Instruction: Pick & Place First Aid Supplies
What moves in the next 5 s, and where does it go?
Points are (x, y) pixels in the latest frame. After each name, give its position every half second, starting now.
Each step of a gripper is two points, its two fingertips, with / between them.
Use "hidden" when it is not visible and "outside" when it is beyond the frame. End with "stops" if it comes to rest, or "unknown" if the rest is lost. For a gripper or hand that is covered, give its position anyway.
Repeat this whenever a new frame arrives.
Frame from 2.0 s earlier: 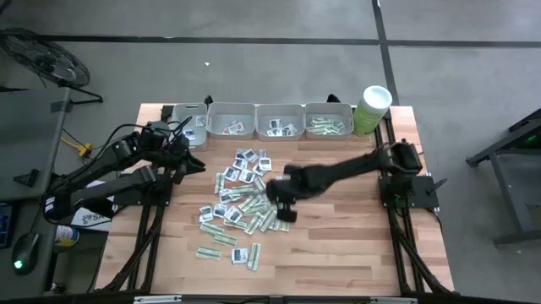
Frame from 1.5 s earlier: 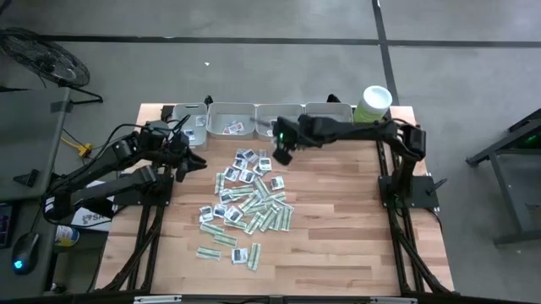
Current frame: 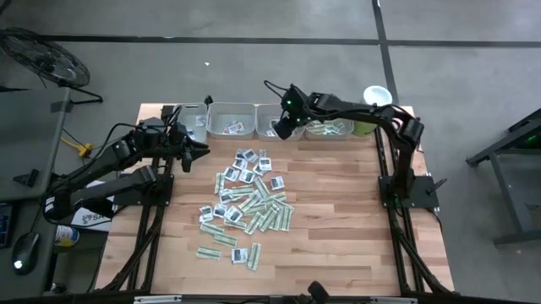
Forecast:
green and white wrapped bandage: (286, 220) (286, 220) (286, 220) (286, 220) (286, 220) (286, 220) (286, 220) (287, 219) (287, 216) (287, 213) (293, 195)
robot's right gripper: (284, 126)/(288, 122) (290, 164)/(293, 158) (286, 203)/(287, 198) (286, 211)/(286, 205) (285, 211)/(285, 205) (286, 211)/(286, 205) (286, 211)/(286, 205) (289, 210)/(289, 206) (290, 210)/(290, 210) (287, 206)/(287, 206) (292, 192)/(292, 192)

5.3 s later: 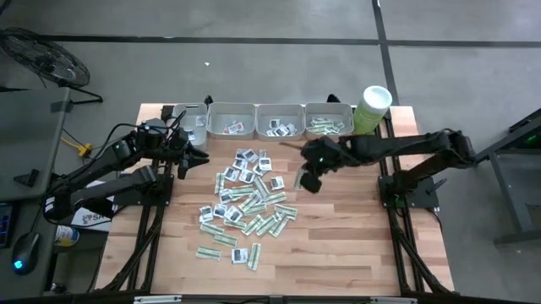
green and white wrapped bandage: (299, 178) (314, 130) (329, 127) (328, 127) hidden hidden (324, 127) stops
robot's left gripper: (209, 156)/(209, 161) (209, 155)/(209, 160) (207, 149)/(209, 153) (206, 146)/(208, 150) (206, 146)/(208, 149) (207, 149)/(209, 152) (211, 157)/(211, 161) (234, 173)/(233, 176) (253, 192)/(253, 192) (274, 200)/(274, 200) (273, 209)/(273, 209)
robot's right gripper: (303, 168)/(303, 168) (319, 129)/(319, 129) (334, 112)/(334, 112) (333, 119)/(333, 119) (332, 124)/(334, 124) (312, 129)/(318, 128) (302, 158)/(307, 158) (309, 184)/(315, 184) (310, 204)/(314, 204) (312, 207)/(317, 206) (304, 210)/(313, 212)

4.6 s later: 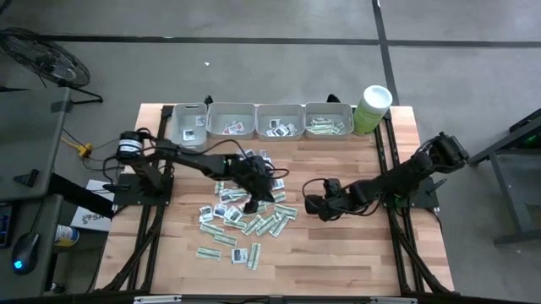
green and white wrapped bandage: (286, 210) (286, 210) (286, 210) (286, 210) (286, 210) (286, 210) (286, 212) (294, 202) (305, 170) (320, 132) (324, 122)
robot's left gripper: (275, 202)/(275, 202) (273, 210)/(273, 210) (275, 211)/(275, 211) (278, 211)/(278, 211) (278, 211)/(278, 211) (278, 211)/(278, 211) (279, 209)/(279, 210) (287, 185)/(286, 191) (263, 151)/(264, 157) (241, 140)/(242, 146) (245, 142)/(245, 147)
robot's right gripper: (314, 207)/(320, 207) (303, 210)/(313, 212) (299, 206)/(308, 209) (296, 203)/(305, 206) (286, 214)/(294, 216) (290, 211)/(292, 211) (291, 212)/(291, 212) (299, 203)/(299, 203) (308, 170)/(308, 170) (323, 133)/(323, 133) (332, 121)/(332, 121)

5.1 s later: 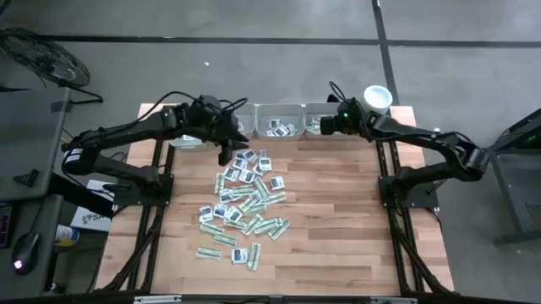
robot's left gripper: (249, 142)/(249, 147) (256, 141)/(257, 145) (260, 152)/(261, 156) (265, 168)/(266, 173) (265, 175)/(267, 178) (270, 182)/(274, 183) (269, 180)/(275, 182) (271, 183)/(278, 184) (273, 180)/(280, 181) (274, 180)/(277, 181) (275, 181)/(275, 181)
robot's right gripper: (331, 121)/(331, 121) (322, 123)/(323, 123) (317, 119)/(324, 118) (311, 111)/(318, 109) (302, 141)/(308, 137) (303, 148)/(310, 144) stops

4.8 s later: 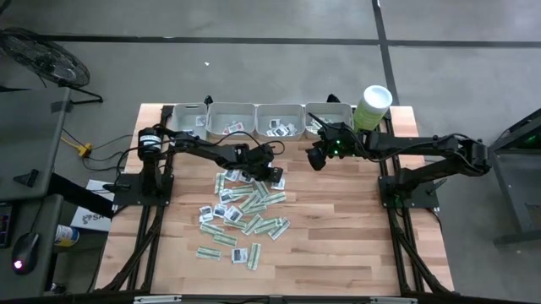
white square wipe packet: (278, 183) (281, 181) (279, 155) (276, 127) (275, 118) (274, 119) (273, 123) hidden hidden (265, 127) (265, 127)
robot's left gripper: (275, 181)/(275, 181) (277, 178)/(277, 178) (276, 151)/(276, 151) (272, 122)/(272, 122) (268, 115)/(268, 115) (270, 116)/(270, 116) (269, 119)/(270, 119) (268, 123)/(273, 125) (260, 145)/(265, 148) (258, 162)/(264, 163) (257, 167)/(262, 167)

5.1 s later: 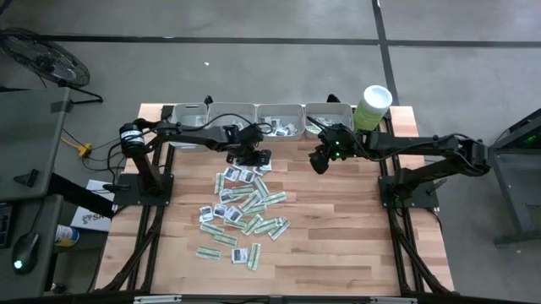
white square wipe packet: (265, 164) (265, 164) (266, 164) (267, 164) (268, 163) (268, 154) (270, 136) (270, 126) stops
robot's left gripper: (257, 165)/(263, 166) (256, 165)/(262, 165) (261, 164)/(266, 164) (262, 166)/(266, 166) (263, 168)/(263, 168) (266, 152)/(266, 152) (264, 125)/(264, 125) (261, 119)/(261, 119) (265, 123)/(265, 123) (264, 125)/(268, 126) (257, 136)/(261, 139)
robot's right gripper: (309, 155)/(315, 149) (309, 155)/(315, 149) (309, 155)/(315, 149) (309, 155)/(315, 149) (309, 156)/(315, 149) (309, 157)/(315, 150) (309, 156)/(315, 150) (309, 157)/(315, 150) (309, 156)/(315, 150) (311, 158)/(316, 152) (308, 166)/(314, 161)

